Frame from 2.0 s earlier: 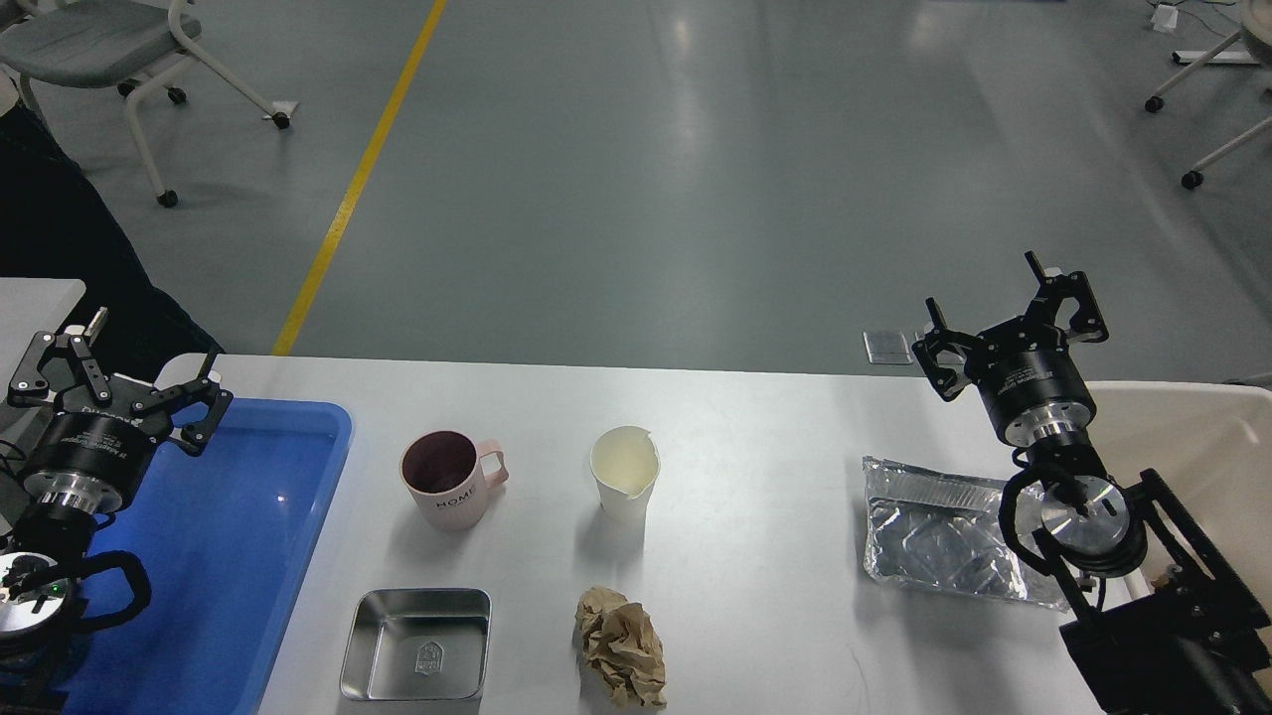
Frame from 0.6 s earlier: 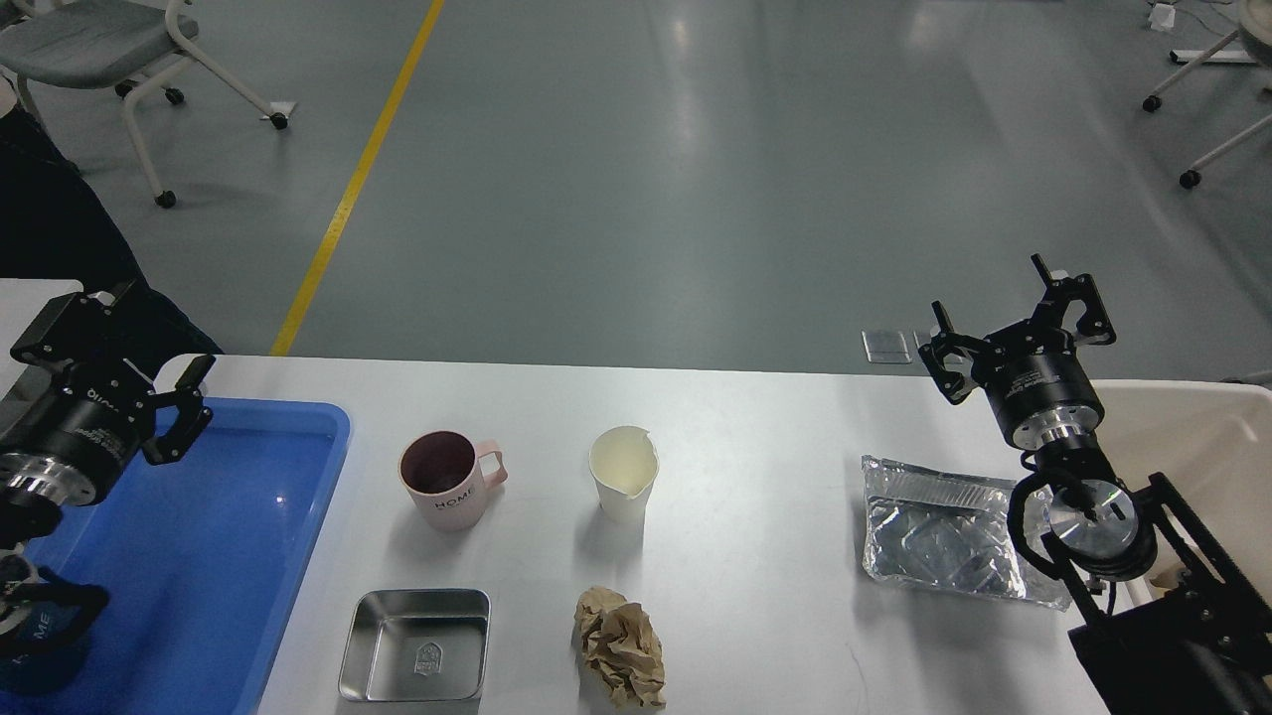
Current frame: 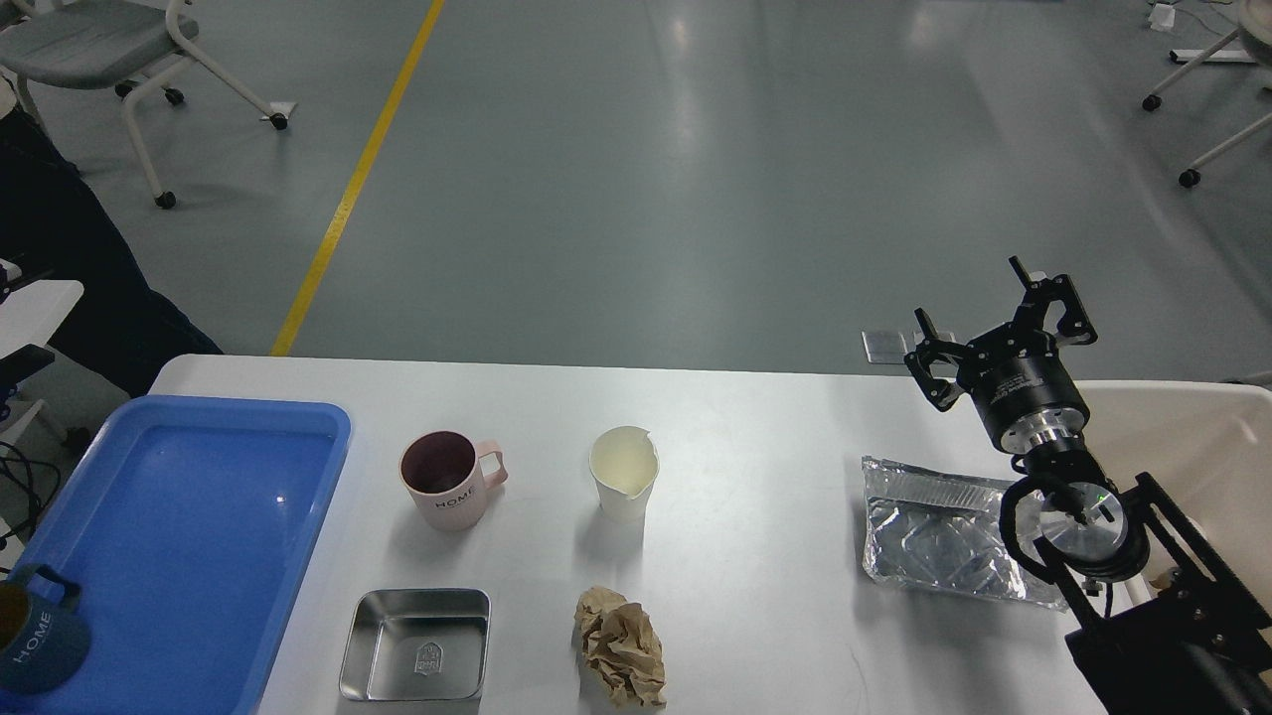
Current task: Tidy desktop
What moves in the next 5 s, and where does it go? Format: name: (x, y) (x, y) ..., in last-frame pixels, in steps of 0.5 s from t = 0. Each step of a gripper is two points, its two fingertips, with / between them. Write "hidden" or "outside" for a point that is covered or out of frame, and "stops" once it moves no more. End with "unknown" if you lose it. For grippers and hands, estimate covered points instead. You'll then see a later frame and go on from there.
pink mug: (451, 481) (451, 481) (451, 481) (451, 481) (455, 492) (459, 505) (467, 491) (363, 441) (252, 455) (216, 533) (187, 599)
robot's left gripper: (70, 277)/(55, 354) (121, 312)/(81, 375) (242, 373)/(192, 422) (394, 428)/(342, 458) (439, 462)/(404, 477) (434, 486)/(427, 489) (438, 491)/(438, 491) (368, 434)/(368, 434) (129, 421)/(129, 421) (122, 488)/(122, 488) (147, 599)/(147, 599)
robot's right gripper: (1008, 253)/(923, 300) (1016, 258)/(932, 305) (1002, 262)/(920, 311) (1007, 267)/(925, 316) (1007, 268)/(925, 317) (1007, 271)/(926, 320) (1006, 272)/(924, 321) (999, 269)/(918, 317) (955, 277)/(879, 328) (944, 277)/(869, 329) (944, 279)/(870, 331)

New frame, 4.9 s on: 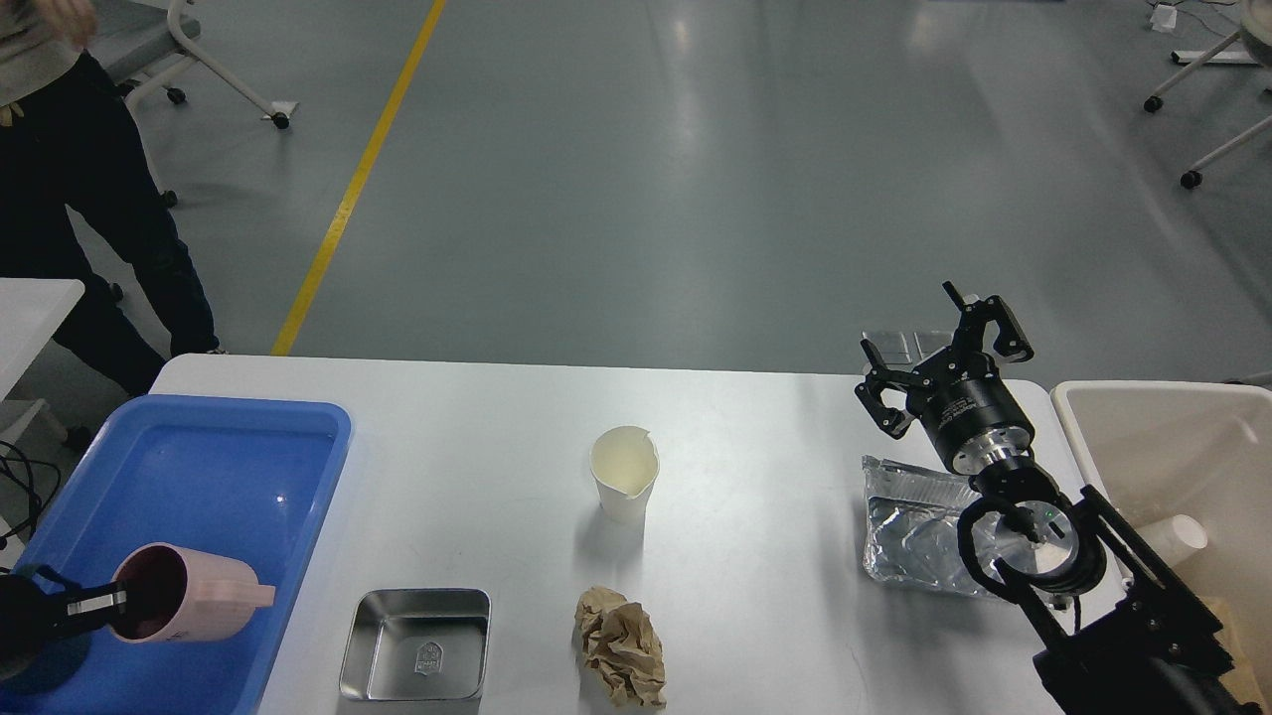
pink mug: (189, 594) (183, 612) (183, 623) (183, 628) (183, 628) (183, 628) (183, 628) (183, 628) hidden hidden hidden
robot's left gripper: (150, 591)/(150, 591) (135, 625)/(135, 625) (154, 620)/(87, 642) (152, 581)/(74, 612) (121, 480)/(44, 518) (184, 393)/(111, 423) (201, 350)/(130, 377) (315, 460)/(253, 493) (402, 555)/(335, 576) (391, 593)/(324, 608) (397, 627)/(343, 636)

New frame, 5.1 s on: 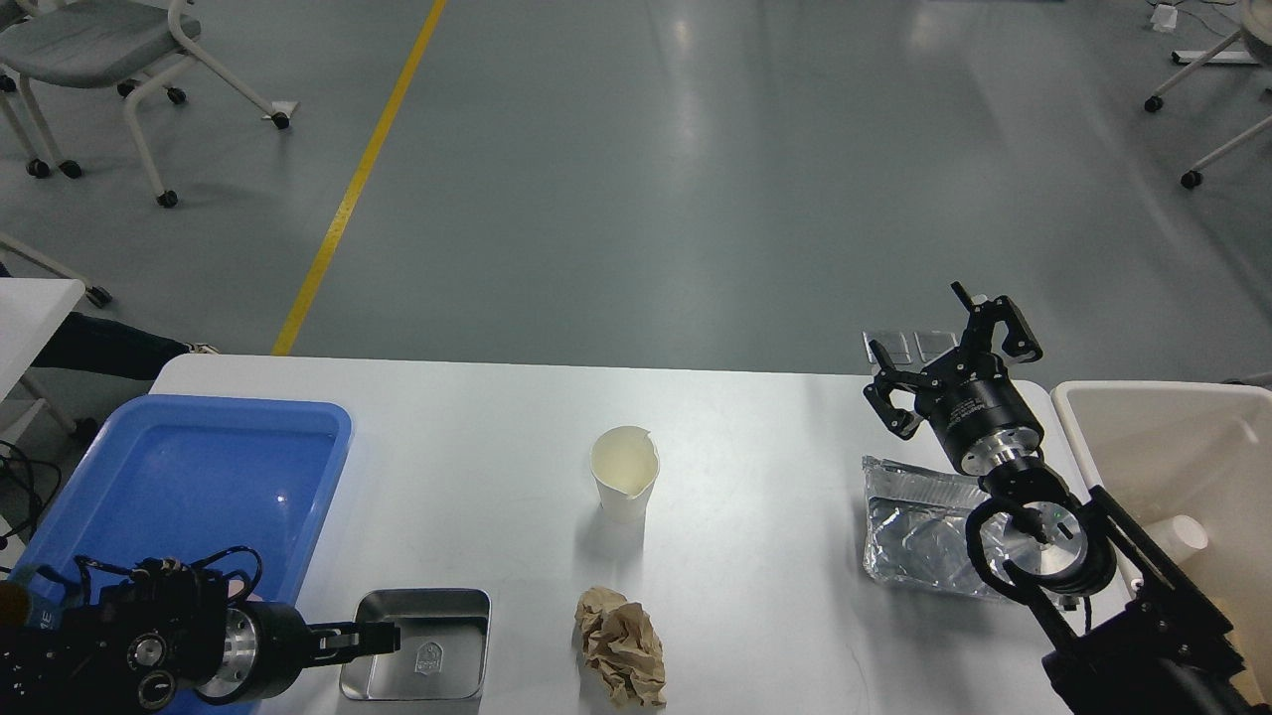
small stainless steel tray: (417, 648) (425, 646) (421, 608) (291, 503) (171, 412) (173, 461) (150, 484) (201, 496) (221, 496) stops
robot's left gripper: (394, 633)/(347, 639) (373, 654)/(373, 654) (370, 611)/(370, 611) (225, 465)/(225, 465) (105, 422)/(105, 422) (120, 482)/(120, 482) (104, 518)/(104, 518) (175, 504)/(102, 531) (174, 425)/(106, 468) (127, 192)/(117, 266) (247, 243)/(299, 311)
robot's right gripper: (951, 279)/(877, 332) (950, 278)/(876, 331) (951, 277)/(877, 330) (941, 278)/(867, 330) (938, 281)/(865, 333) (944, 287)/(871, 339) (940, 289)/(868, 341) (941, 292)/(868, 344) (940, 286)/(866, 338) (942, 284)/(869, 336) (922, 307)/(888, 378)

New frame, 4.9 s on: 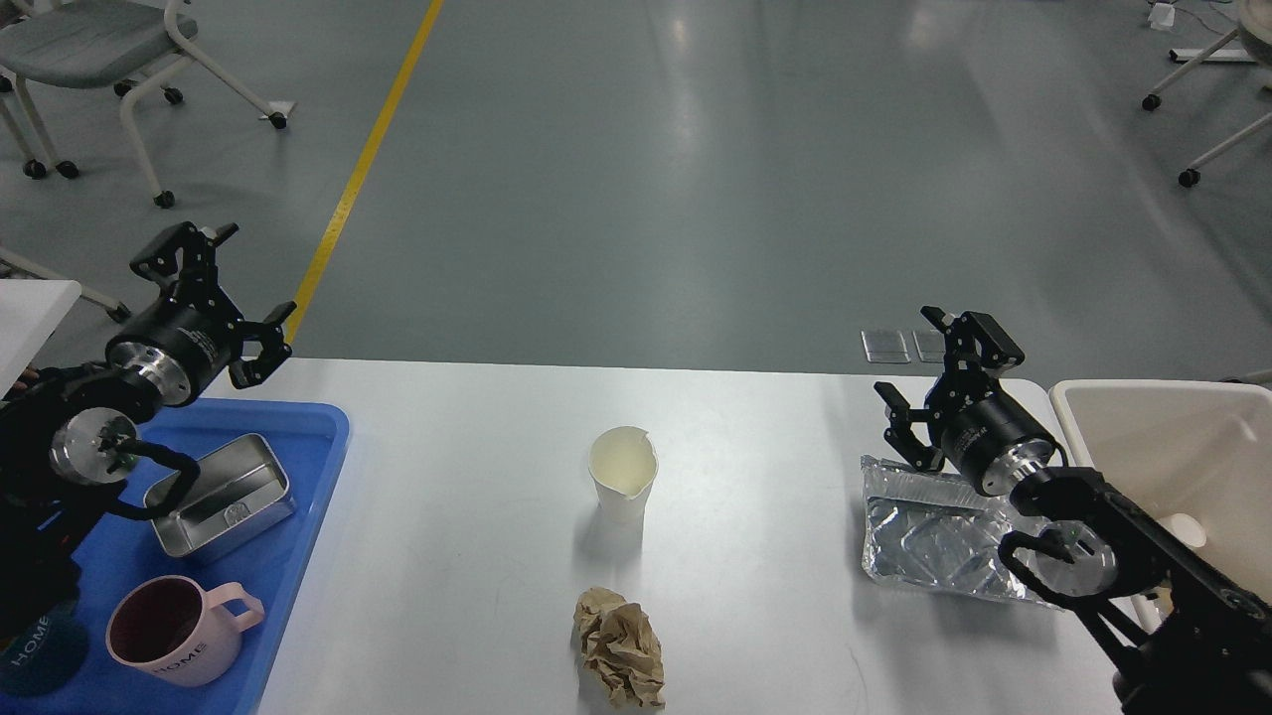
robot's left gripper: (234, 229)/(284, 299) (280, 262)/(340, 323) (226, 288)/(308, 331) (211, 280)/(301, 320) (236, 303)/(319, 346) (285, 326)/(361, 371) (288, 332)/(364, 376) (287, 340)/(363, 383) stops
robot's right gripper: (923, 302)/(877, 369) (990, 340)/(1008, 406) (1061, 382)/(1125, 412) (1194, 466)/outside (1253, 522)/outside (1170, 511)/(1257, 543) (1047, 501)/(1122, 522) (1019, 520)/(1092, 539) (1005, 542)/(1079, 559) (1005, 540)/(1033, 547) (1030, 551)/(1030, 551)

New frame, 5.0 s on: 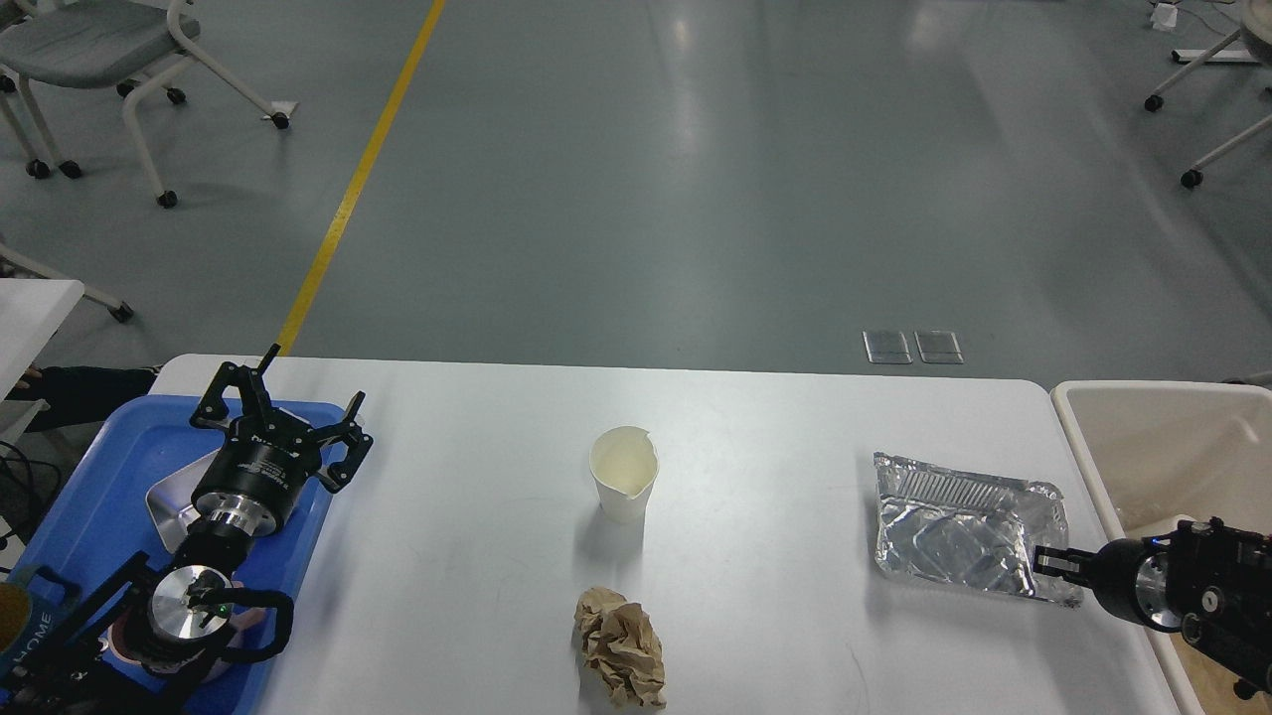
aluminium foil tray: (974, 528) (942, 501) (977, 477) (1010, 454) (894, 436) (794, 421) (760, 409) (749, 409) (772, 408) (787, 405) (791, 404)
robot's left gripper: (285, 349)/(360, 392) (285, 351)/(359, 394) (286, 350)/(360, 394) (285, 350)/(359, 393) (279, 348)/(355, 391) (284, 351)/(356, 396) (292, 361)/(362, 409) (317, 363)/(381, 414) (280, 360)/(336, 423) (115, 365)/(142, 446) outside
robot's right gripper: (1030, 551)/(1030, 551) (998, 527)/(998, 527) (1024, 501)/(1024, 501) (1065, 480)/(1065, 480) (958, 436)/(958, 436) (843, 419)/(843, 419) (823, 394)/(823, 394) (813, 408)/(813, 408) (846, 407)/(846, 407) stops

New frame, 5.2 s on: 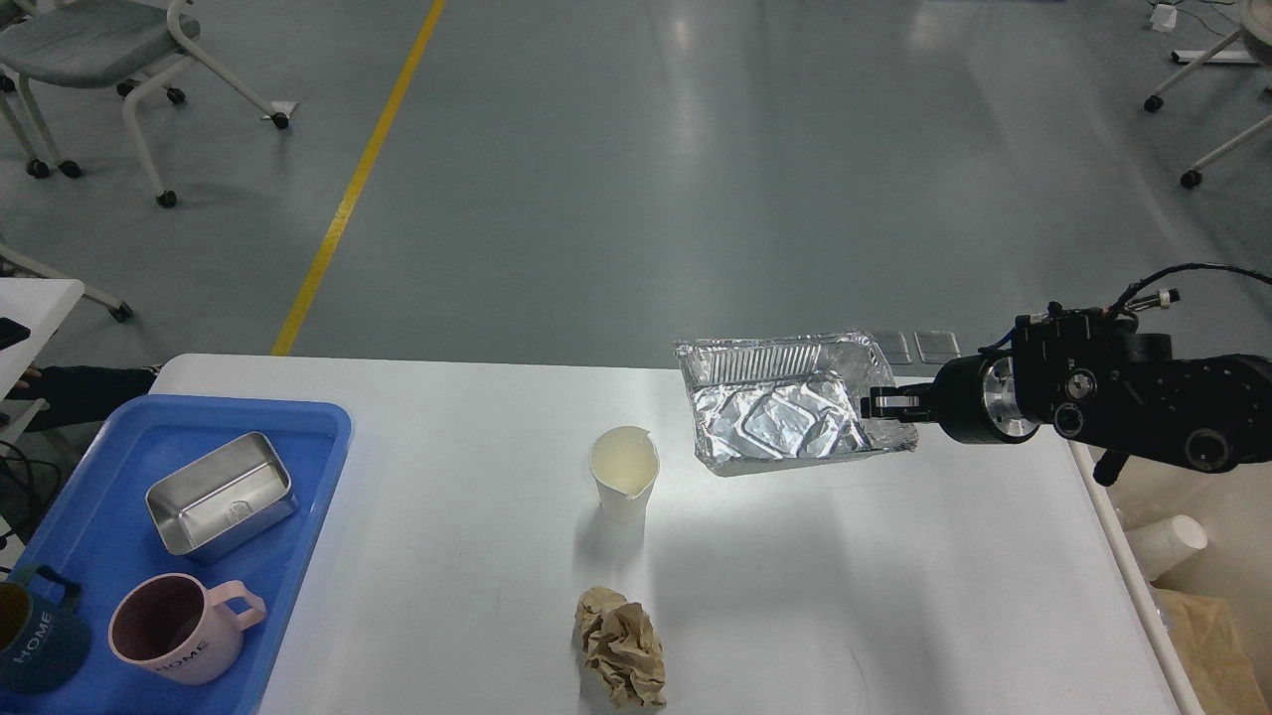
aluminium foil tray: (793, 403) (795, 401) (799, 399) (799, 397) (800, 398) (798, 400) (788, 405) (793, 405) (781, 413) (751, 423) (751, 422)
white paper cup: (624, 475) (624, 475) (624, 475) (624, 475) (622, 478) (621, 484) (635, 500) (570, 478) (413, 407) (386, 328) (556, 334)
robot's left gripper: (30, 331)/(11, 411) (257, 352)/(212, 401) (473, 392)/(421, 422) (564, 435)/(509, 459) (613, 450)/(571, 469) (610, 485)/(587, 495) (613, 505)/(613, 505) (574, 490)/(574, 490) (378, 421)/(378, 421) (342, 292)/(342, 292) (590, 274)/(589, 274)
robot's right gripper: (857, 405)/(857, 405) (858, 403)/(858, 403) (863, 402)/(863, 402) (863, 399)/(863, 399) (862, 400)/(862, 400) (862, 403)/(862, 403) (850, 407)/(850, 407) (862, 408)/(862, 408) (848, 414)/(848, 414) (816, 427)/(816, 427) (816, 425)/(816, 425)

